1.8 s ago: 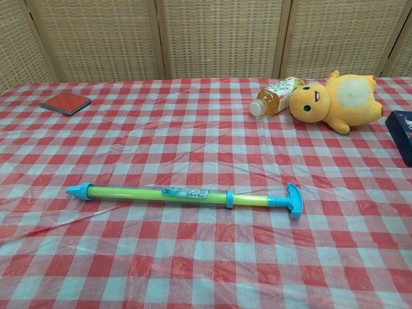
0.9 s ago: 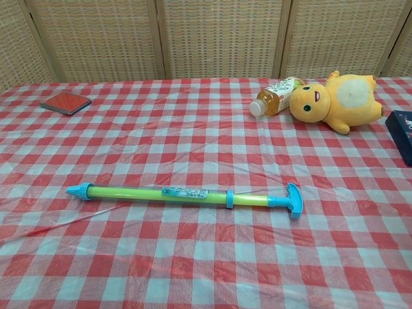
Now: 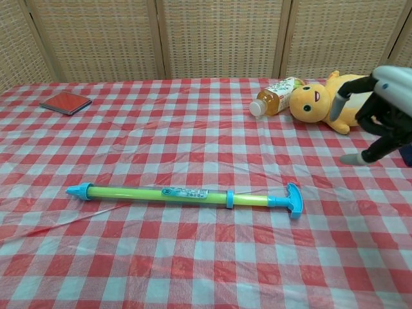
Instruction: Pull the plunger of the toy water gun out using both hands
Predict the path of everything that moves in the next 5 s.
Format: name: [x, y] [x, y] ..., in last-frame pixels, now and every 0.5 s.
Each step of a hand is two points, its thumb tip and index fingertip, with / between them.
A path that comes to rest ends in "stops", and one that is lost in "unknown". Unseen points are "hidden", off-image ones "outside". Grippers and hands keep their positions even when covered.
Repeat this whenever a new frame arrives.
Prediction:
green and blue toy water gun: [185, 196] [185, 196] [185, 196] [185, 198] [179, 209] [178, 170] [177, 139] [180, 127] [183, 123] [185, 121] [187, 120]
left robot hand: outside outside outside outside outside outside [25, 84]/[50, 1] [50, 85]/[77, 10] [76, 94]/[106, 31] [86, 100]/[112, 60] [90, 110]/[110, 83]
right robot hand: [341, 159]/[333, 119] [307, 184]/[300, 154] [281, 205]/[276, 185] [281, 216]/[277, 196] [277, 218]/[276, 204] [276, 181]/[277, 167] [272, 152]/[273, 138] [270, 140]/[271, 126] [271, 136]/[272, 124] [273, 136]/[275, 123] [275, 136]/[278, 123]

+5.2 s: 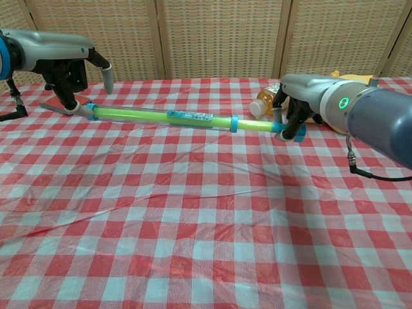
green and blue toy water gun: [188, 119] [189, 115] [189, 115] [192, 115] [188, 117] [185, 116] [185, 115] [194, 113] [203, 118] [224, 147] [232, 151]
left robot hand: [91, 114]/[109, 92] [93, 117]/[108, 97] [101, 115]/[111, 97] [104, 117]/[113, 100] [89, 125]/[98, 109] [65, 131]/[73, 115] [48, 136]/[57, 122] [46, 135]/[54, 120] [50, 134]/[62, 117] [41, 144]/[71, 91] [24, 142]/[52, 75]
right robot hand: [276, 136]/[279, 123] [279, 133]/[282, 120] [279, 135]/[281, 122] [282, 135]/[284, 122] [294, 128]/[297, 115] [315, 121]/[318, 108] [332, 113]/[335, 98] [345, 110]/[351, 96] [354, 118]/[357, 101] [366, 123]/[355, 75] [382, 126]/[369, 63]

